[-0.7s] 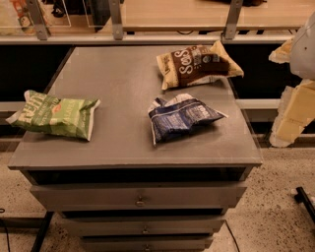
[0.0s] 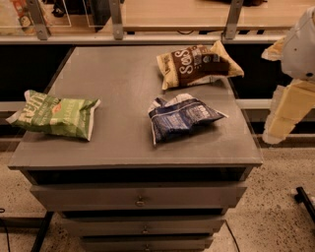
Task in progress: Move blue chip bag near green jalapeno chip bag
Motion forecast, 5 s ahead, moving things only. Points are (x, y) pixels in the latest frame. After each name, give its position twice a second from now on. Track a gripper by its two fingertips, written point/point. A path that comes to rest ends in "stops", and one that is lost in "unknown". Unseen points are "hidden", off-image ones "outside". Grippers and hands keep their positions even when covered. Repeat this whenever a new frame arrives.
blue chip bag: (183, 118) (183, 118) (183, 118) (183, 119) (183, 120) (183, 122) (183, 123) (163, 109) (131, 95) (96, 81) (70, 67)
robot gripper: (271, 140)/(264, 56) (249, 140)/(235, 66) (227, 140)/(205, 76) (210, 138)/(185, 85) (204, 136)/(183, 92) (197, 133)/(181, 99) (193, 127)/(183, 108) (176, 112)/(169, 98) (146, 95)/(139, 82) (113, 79)/(105, 67) (87, 67)/(78, 56)

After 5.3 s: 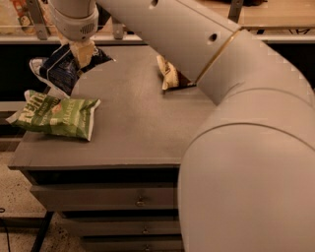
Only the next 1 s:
blue chip bag: (67, 67) (70, 71) (71, 75)

